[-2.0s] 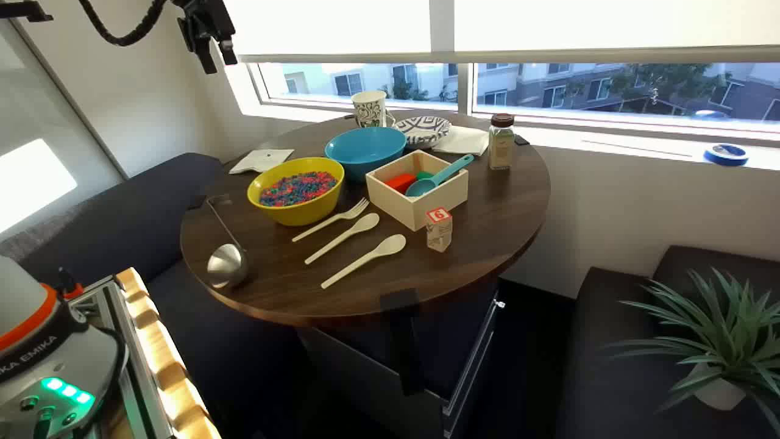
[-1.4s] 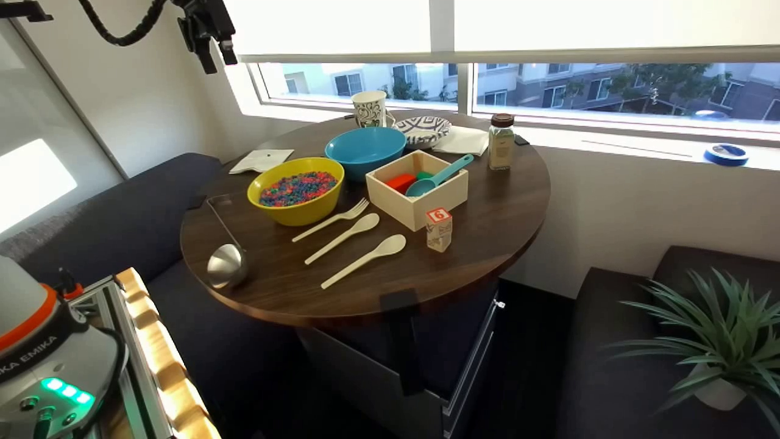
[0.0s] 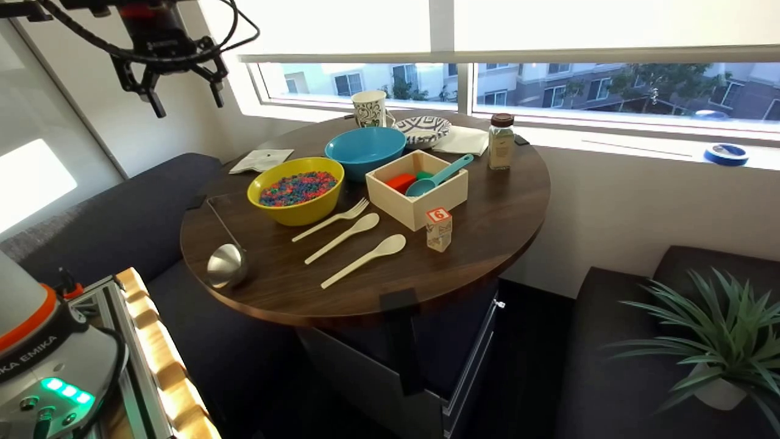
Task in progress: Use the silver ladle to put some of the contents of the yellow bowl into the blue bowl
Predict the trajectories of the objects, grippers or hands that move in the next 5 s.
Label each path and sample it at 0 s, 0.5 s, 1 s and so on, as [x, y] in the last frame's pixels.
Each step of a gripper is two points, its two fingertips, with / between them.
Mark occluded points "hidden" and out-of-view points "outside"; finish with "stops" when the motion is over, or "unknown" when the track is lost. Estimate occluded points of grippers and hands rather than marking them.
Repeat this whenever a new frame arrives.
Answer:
gripper: [221, 108]/[167, 118] [222, 156]/[169, 166] [225, 155]/[172, 166] [231, 172]/[182, 186] [236, 176]/[189, 190] [236, 186]/[189, 199] [240, 193]/[194, 205] [245, 195]/[200, 208] [242, 201]/[206, 212] [239, 203]/[215, 211] [236, 205]/[219, 210]

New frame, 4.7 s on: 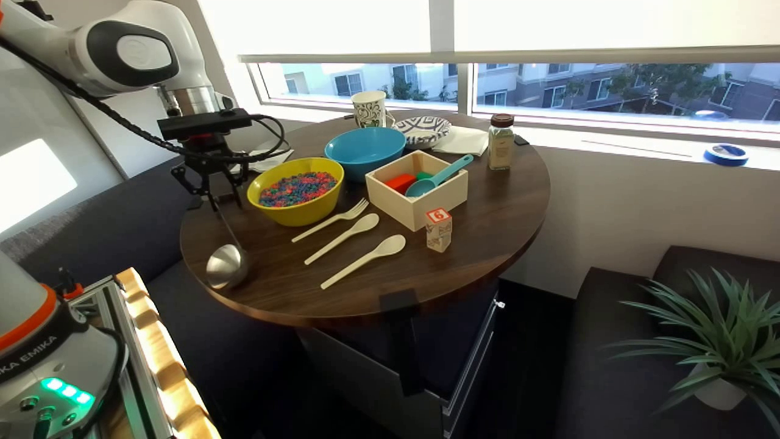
silver ladle: [227, 249] [228, 249] [230, 248] [232, 246] [231, 246] [230, 240] [231, 219] [240, 186] [263, 152] [273, 143] [283, 134]
gripper: [238, 204]/[217, 210] [234, 206]/[221, 210] [230, 207]/[224, 209] [228, 207]/[226, 207] [228, 207]/[226, 207] [226, 203]/[225, 204] [218, 192]/[216, 192] [211, 158]/[209, 159] [217, 136]/[216, 137] [219, 130]/[218, 131] [221, 129]/[220, 130]

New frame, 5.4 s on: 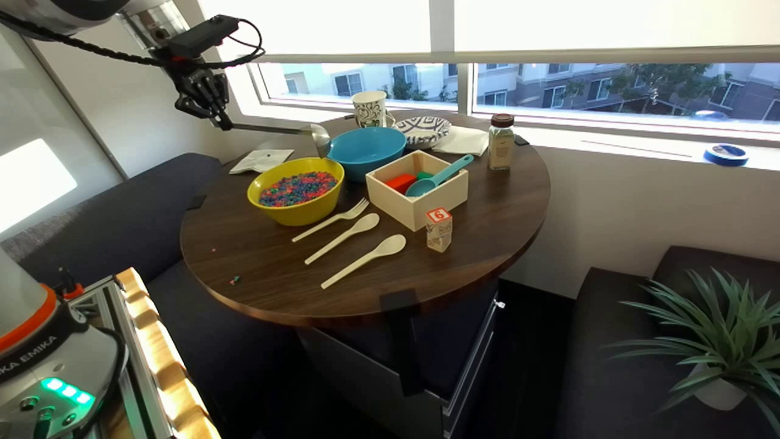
silver ladle: [291, 133] [292, 149] [288, 157] [282, 161] [276, 162] [272, 160] [268, 157] [262, 149] [264, 141] [269, 131] [263, 116]
gripper: [230, 128]/[229, 129] [228, 142]/[227, 142] [225, 148]/[224, 149] [216, 154]/[215, 154] [207, 156]/[206, 157] [197, 150]/[196, 151] [195, 139]/[194, 140] [187, 121]/[185, 122] [194, 102]/[193, 103] [202, 84]/[200, 84] [201, 58]/[199, 58]

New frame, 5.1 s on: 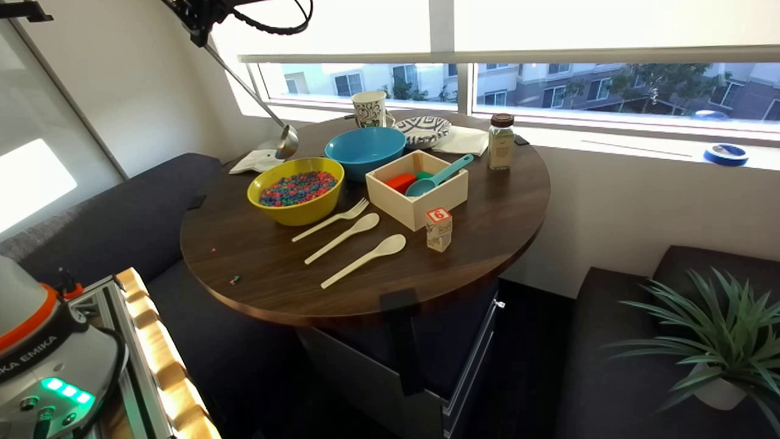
silver ladle: [262, 112] [276, 104] [289, 95] [308, 87] [335, 86] [365, 87] [373, 93] [368, 94] stops
gripper: [200, 45]/[199, 45] [229, 14]/[228, 14] [235, 15]/[233, 15] [254, 18]/[252, 18] [284, 24]/[283, 24] [315, 40]/[314, 40] [321, 52]/[320, 52] [322, 62]/[321, 62] [320, 66]/[319, 67] [326, 69]/[325, 70] [324, 81]/[323, 82]

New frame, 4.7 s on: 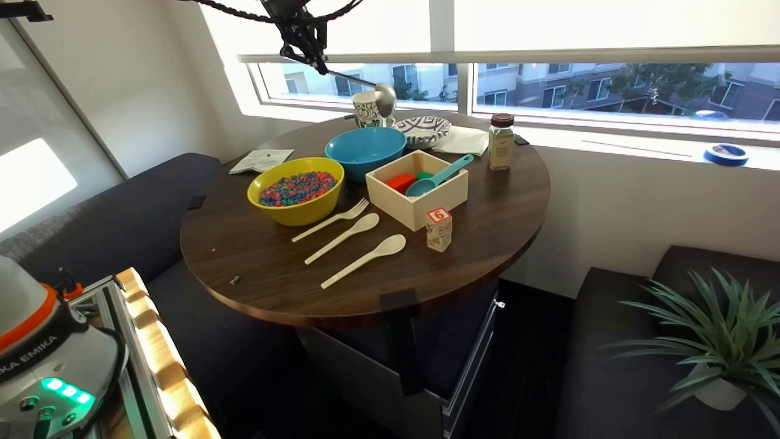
silver ladle: [367, 89] [361, 91] [322, 91] [282, 91] [266, 100] [289, 125] [304, 145] [300, 158] [286, 168] stops
gripper: [326, 73]/[325, 74] [322, 84]/[321, 85] [308, 82]/[307, 83] [250, 48]/[248, 49] [241, 28]/[239, 28] [270, 47]/[268, 47] [280, 76]/[278, 76] [284, 86]/[271, 86] [294, 78]/[258, 80] [285, 49]/[241, 53] [266, 38]/[217, 45]

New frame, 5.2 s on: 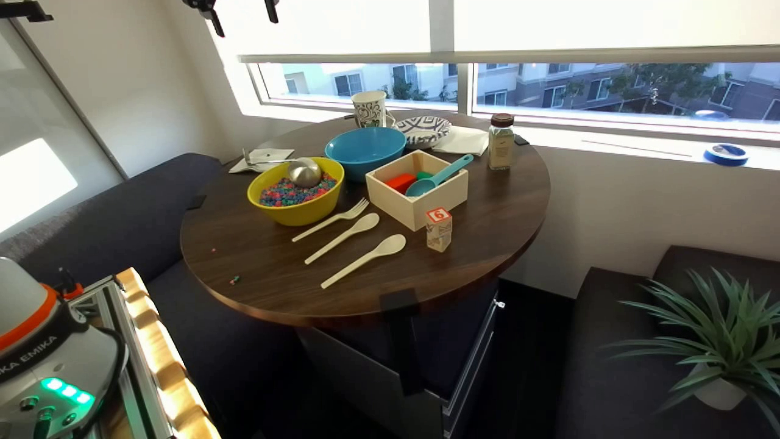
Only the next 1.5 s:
gripper: [274, 24]/[225, 37] [274, 20]/[220, 36] [250, 51]/[192, 60] [236, 61]/[179, 65]

